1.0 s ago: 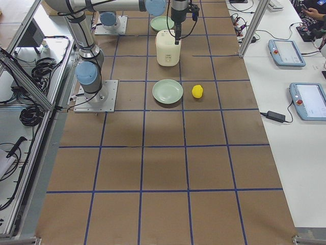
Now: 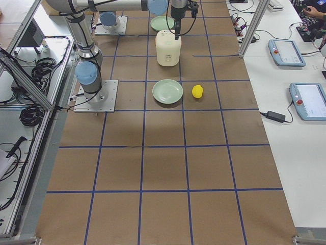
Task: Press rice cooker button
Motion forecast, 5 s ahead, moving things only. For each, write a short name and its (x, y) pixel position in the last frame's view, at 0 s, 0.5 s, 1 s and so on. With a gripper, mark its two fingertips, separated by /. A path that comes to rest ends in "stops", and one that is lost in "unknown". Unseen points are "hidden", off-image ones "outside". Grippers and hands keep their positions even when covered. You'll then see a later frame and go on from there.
cream rice cooker: (168, 48) (168, 48) (168, 48) (168, 48) (168, 48) (168, 48) (168, 48) (168, 46) (168, 43) (168, 41) (168, 40)
robot gripper: (176, 39)/(177, 39) (172, 39)/(174, 39) (169, 39)/(170, 39) (166, 39)/(168, 39) (167, 41)/(169, 41) (168, 43)/(169, 43) (169, 43)/(170, 43) (172, 42)/(174, 42) (177, 41)/(178, 41) (181, 41)/(183, 41) (183, 40)/(184, 40)

